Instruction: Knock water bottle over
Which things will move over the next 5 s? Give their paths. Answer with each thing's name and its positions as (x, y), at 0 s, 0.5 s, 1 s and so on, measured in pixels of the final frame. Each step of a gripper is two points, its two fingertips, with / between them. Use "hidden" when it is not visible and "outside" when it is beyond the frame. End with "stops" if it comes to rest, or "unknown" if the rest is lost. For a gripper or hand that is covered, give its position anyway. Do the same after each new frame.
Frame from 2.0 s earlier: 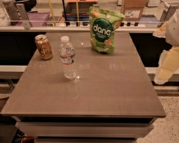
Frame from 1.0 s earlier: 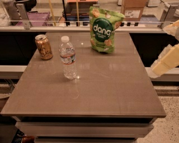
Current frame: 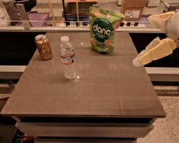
robot gripper with yellow fingers: (135, 63)/(149, 18) (132, 65)/(147, 21) (121, 70)/(138, 28) (108, 75)/(126, 36) (98, 75)/(114, 40) (92, 76)/(105, 43) (85, 75)/(95, 45) (78, 75)/(90, 44) (73, 74)/(87, 44) (68, 74)/(85, 45) (64, 72)/(82, 44)

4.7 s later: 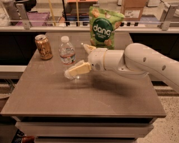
clear plastic water bottle: (68, 58) (68, 58) (68, 58) (67, 56) (66, 57) (66, 57) (67, 57) (71, 59) (76, 57) (81, 55) (86, 52)
robot gripper with yellow fingers: (67, 73)/(84, 46) (63, 71)/(80, 44) (60, 68)/(72, 46) (59, 64)/(67, 51) (59, 62)/(65, 52) (59, 62)/(65, 52) (60, 63)/(66, 52) (63, 64)/(69, 53) (68, 63)/(74, 52) (73, 60)/(79, 50) (78, 58)/(83, 47)

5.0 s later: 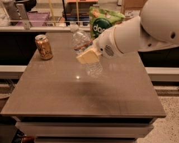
clear plastic water bottle: (86, 52) (87, 53) (88, 56) (87, 59) (86, 63) (86, 67) (84, 72) (84, 73) (84, 73) (85, 72) (87, 71)
robot gripper with yellow fingers: (78, 58)/(83, 47) (78, 59)/(84, 49) (79, 61)/(84, 51) (79, 64)/(85, 54) (79, 68)/(84, 58) (78, 73)/(84, 62) (77, 78)/(83, 67) (77, 79)/(83, 69) (77, 79)/(83, 69) (75, 80)/(85, 66) (69, 85)/(89, 59)

